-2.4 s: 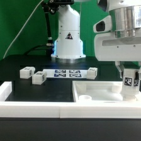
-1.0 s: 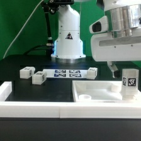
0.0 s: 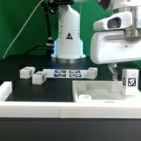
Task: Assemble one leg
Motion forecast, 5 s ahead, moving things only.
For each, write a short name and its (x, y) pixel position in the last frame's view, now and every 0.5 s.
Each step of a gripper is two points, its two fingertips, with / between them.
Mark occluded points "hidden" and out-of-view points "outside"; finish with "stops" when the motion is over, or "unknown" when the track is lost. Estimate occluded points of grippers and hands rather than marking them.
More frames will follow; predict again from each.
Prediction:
gripper: (120, 80)/outside (124, 80)/(139, 78) (125, 79)/(137, 78) (126, 79)/(137, 80) (129, 78)/(137, 80) (126, 78)/(140, 80) (122, 75)/outside (117, 76)/outside (120, 77)/(136, 76) (122, 77)/(134, 76) (125, 76)/(137, 78)

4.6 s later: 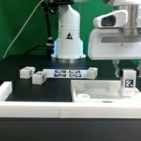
gripper: (123, 77)/(134, 77) (126, 76)/(137, 78) (129, 75)/(135, 78) (130, 76)/(133, 79) (128, 74)/(137, 80) (121, 75)/outside (118, 77)/outside (113, 79)/(138, 78) (120, 78)/(131, 78) (119, 78)/(131, 79) (124, 78)/(133, 80)

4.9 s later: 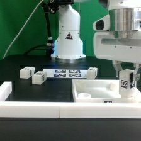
white table leg with tags: (128, 85) (128, 85) (128, 85) (128, 85) (128, 85) (128, 85) (128, 85) (128, 85) (129, 86) (130, 87) (130, 87)
gripper: (124, 78)/(133, 80) (126, 78)/(131, 81) (130, 78)/(130, 81) (128, 76)/(131, 82) (121, 77)/(138, 82) (118, 77)/outside (118, 78)/(140, 79) (123, 78)/(135, 79) (122, 78)/(133, 80) (125, 78)/(129, 80) (128, 78)/(127, 80)

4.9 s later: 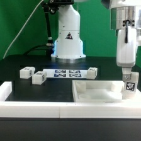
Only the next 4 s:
white table leg with tags: (130, 87) (130, 87) (130, 87) (130, 87) (130, 87) (129, 87) (127, 87) (126, 87) (126, 86)
white square tabletop: (106, 94) (106, 94) (106, 94) (106, 94) (106, 94) (105, 94) (104, 94) (103, 93) (103, 92)
gripper: (127, 78)/(128, 80) (130, 77)/(129, 80) (125, 76)/(133, 82) (121, 76)/outside (118, 78)/outside (116, 79)/(140, 80) (122, 79)/(134, 80) (123, 79)/(131, 80) (126, 78)/(128, 80)

